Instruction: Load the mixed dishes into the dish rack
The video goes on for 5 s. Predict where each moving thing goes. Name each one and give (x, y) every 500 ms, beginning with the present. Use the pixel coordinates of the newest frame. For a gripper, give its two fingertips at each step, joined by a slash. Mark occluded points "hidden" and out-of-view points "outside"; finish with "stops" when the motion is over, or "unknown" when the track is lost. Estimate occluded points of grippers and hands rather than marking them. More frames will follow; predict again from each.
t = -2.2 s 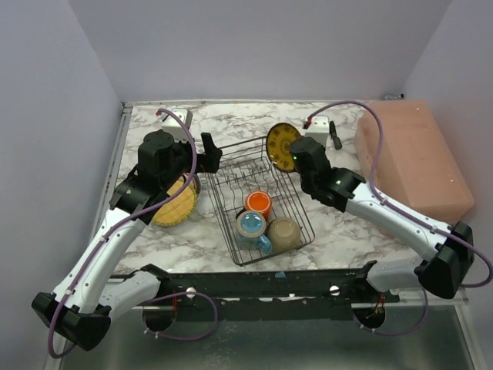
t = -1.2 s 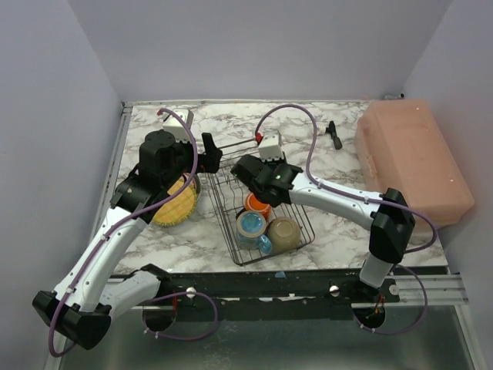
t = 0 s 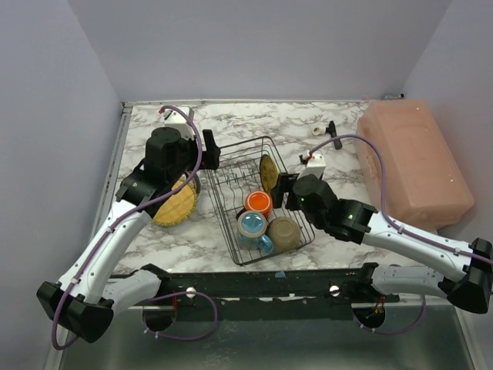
woven bamboo plate: (170, 201) (170, 201) (170, 201) (170, 201) (170, 201) (166, 188) (187, 161) (229, 162) (249, 179) (254, 169) (256, 155)
robot's left gripper: (189, 148)/(218, 149) (167, 204)/(188, 188) (172, 237)/(182, 215) (177, 227)/(177, 214) (174, 220)/(174, 214) (171, 209)/(171, 208) (175, 171)/(175, 171) (218, 183)/(219, 183) (231, 196)/(231, 196) (201, 188)/(221, 190) (156, 197)/(186, 196)
robot's right gripper: (272, 190)/(294, 188) (280, 192)/(301, 190) (282, 195)/(302, 192) (284, 195)/(303, 192) (283, 196)/(302, 193) (285, 193)/(305, 190) (270, 195)/(292, 192) (255, 193)/(273, 191) (262, 192)/(265, 191) (265, 183)/(265, 183) (266, 161)/(266, 161)

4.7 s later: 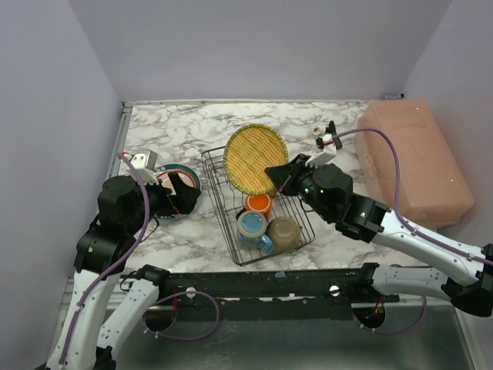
woven bamboo plate: (256, 160) (256, 153) hidden (253, 173) (258, 173) stops
orange mug: (257, 205) (257, 205) (257, 205) (255, 206) (251, 206) (247, 207) stops
robot's left gripper: (173, 189)/(200, 190) (154, 197)/(183, 196) (155, 194)/(184, 193) (155, 194)/(185, 193) (159, 194)/(188, 192) (161, 194)/(189, 192) (163, 195)/(192, 193) (151, 202)/(167, 186) (159, 206)/(167, 191) (162, 206)/(167, 197) (168, 203)/(168, 203)
robot's right gripper: (267, 169)/(268, 170) (270, 162)/(271, 162) (271, 165)/(271, 165) (258, 169)/(278, 165) (264, 167)/(272, 166) (261, 167)/(264, 166) (249, 171)/(273, 168) (258, 172)/(282, 169) (264, 178)/(288, 174) stops

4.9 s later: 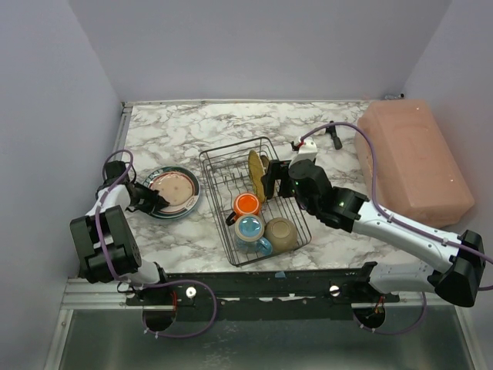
clear pinkish glass plate: (171, 191) (169, 173) (198, 162) (229, 172) (231, 180) (231, 168) (236, 162) hidden (243, 178) hidden hidden
robot's left gripper: (167, 203)/(167, 202) (165, 194)/(165, 194) (184, 176)/(184, 176) (215, 184)/(215, 184) (214, 189)/(214, 189) (180, 189)/(201, 190) (163, 194)/(187, 194) stops
robot's right gripper: (262, 178)/(287, 175) (257, 181)/(280, 179) (248, 185)/(267, 182) (252, 181)/(266, 179) (242, 191)/(245, 191) (241, 179)/(241, 179) (249, 170)/(250, 170) (257, 173)/(258, 173) (253, 178)/(255, 178) (242, 186)/(257, 181) (235, 187)/(259, 180)

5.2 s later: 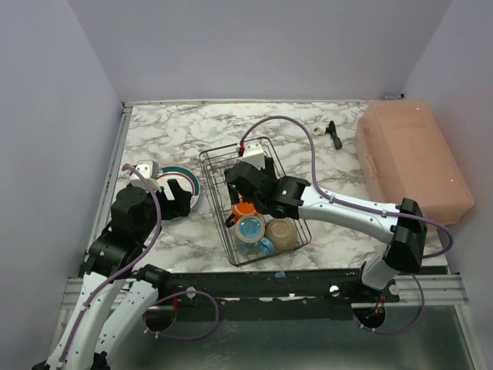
white plate with red and green rim: (170, 192) (170, 192) (170, 192) (170, 192) (170, 192) (170, 192) (170, 192) (172, 190) (175, 186) (176, 183) (171, 197)
robot's left gripper: (165, 194)/(190, 193) (167, 196)/(193, 194) (148, 203)/(171, 188) (149, 210)/(165, 190) (153, 217)/(167, 196) (156, 219)/(168, 199) (150, 211)/(163, 192) (154, 212)/(165, 194) (159, 208)/(165, 196) (159, 201)/(159, 201) (154, 220)/(154, 220)
robot's right gripper: (235, 189)/(260, 182) (239, 196)/(264, 188) (252, 197)/(276, 189) (260, 195)/(284, 188) (263, 193)/(287, 186) (263, 194)/(287, 187) (261, 195)/(285, 188) (260, 195)/(284, 188) (259, 195)/(283, 188) (257, 196)/(281, 189) (248, 200)/(271, 192)

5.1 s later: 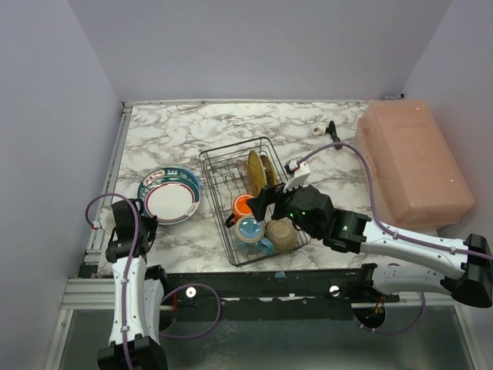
robot's left gripper: (154, 221)/(154, 221) (154, 230)/(158, 214) (156, 230)/(161, 212) (156, 227)/(159, 220) (154, 220)/(154, 220) (147, 208)/(147, 208) (147, 209)/(147, 209) (147, 210)/(147, 210) (149, 212)/(149, 212) (152, 212)/(152, 212) (134, 199)/(149, 177)
robot's right gripper: (247, 200)/(271, 192) (247, 200)/(271, 191) (248, 199)/(271, 191) (247, 199)/(271, 191) (247, 199)/(271, 190) (244, 197)/(268, 189) (232, 200)/(255, 189) (188, 222)/(203, 196) (179, 232)/(183, 208) (175, 221)/(175, 218) (171, 215)/(171, 215)

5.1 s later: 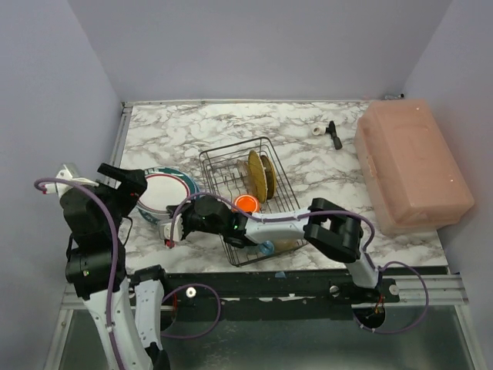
white plate with red and green rim: (164, 193) (190, 162) (212, 168) (225, 181) (223, 186) (219, 189) (223, 196) (228, 202) (246, 170) (237, 160) (232, 154)
robot's left gripper: (123, 192)/(140, 170) (134, 178)/(157, 161) (198, 172)/(202, 168) (214, 183)/(214, 183) (211, 184)/(211, 184) (205, 189)/(206, 188) (212, 195)/(212, 195) (216, 200)/(216, 200) (180, 195)/(201, 193) (154, 202)/(179, 197) (152, 201)/(178, 196)
robot's right gripper: (166, 209)/(166, 209) (191, 177)/(191, 177) (223, 196)/(223, 196) (237, 224)/(234, 196) (229, 233)/(239, 202) (238, 220)/(257, 205) (242, 201)/(261, 193) (236, 216)/(238, 216) (254, 187)/(255, 187) (251, 165)/(253, 164) (249, 171)/(251, 171)

